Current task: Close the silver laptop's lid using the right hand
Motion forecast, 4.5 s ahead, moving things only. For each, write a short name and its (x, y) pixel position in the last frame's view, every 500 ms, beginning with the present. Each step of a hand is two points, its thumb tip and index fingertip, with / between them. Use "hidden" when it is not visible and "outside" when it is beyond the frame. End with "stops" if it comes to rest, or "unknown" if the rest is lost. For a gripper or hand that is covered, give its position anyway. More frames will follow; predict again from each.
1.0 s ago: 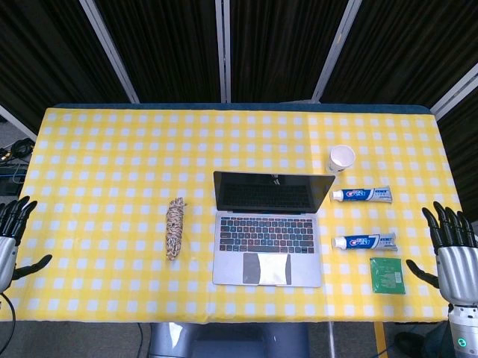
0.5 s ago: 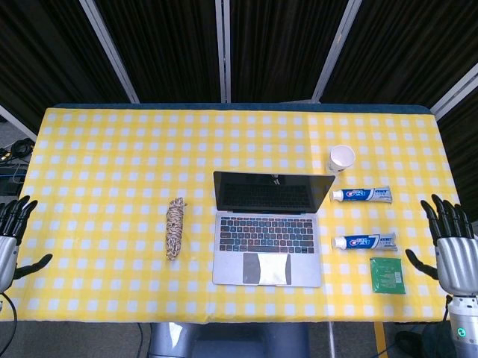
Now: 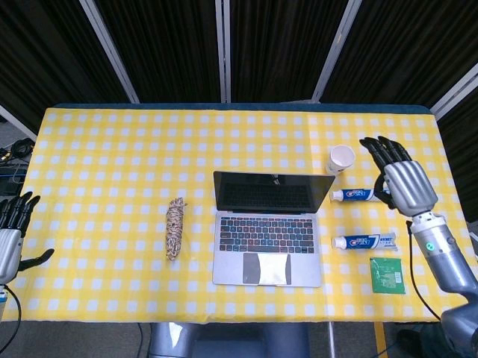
silver laptop: (269, 228) (269, 228) (269, 228) (268, 235) (267, 248) stops
right robot hand: (376, 190)/(361, 141) (327, 179)/(305, 142) (307, 190)/(283, 162) (297, 204)/(272, 177) (298, 227)/(271, 204) (300, 260)/(275, 245) (301, 276)/(277, 262) (305, 285)/(283, 276) (309, 288)/(286, 281) (337, 262)/(308, 238)

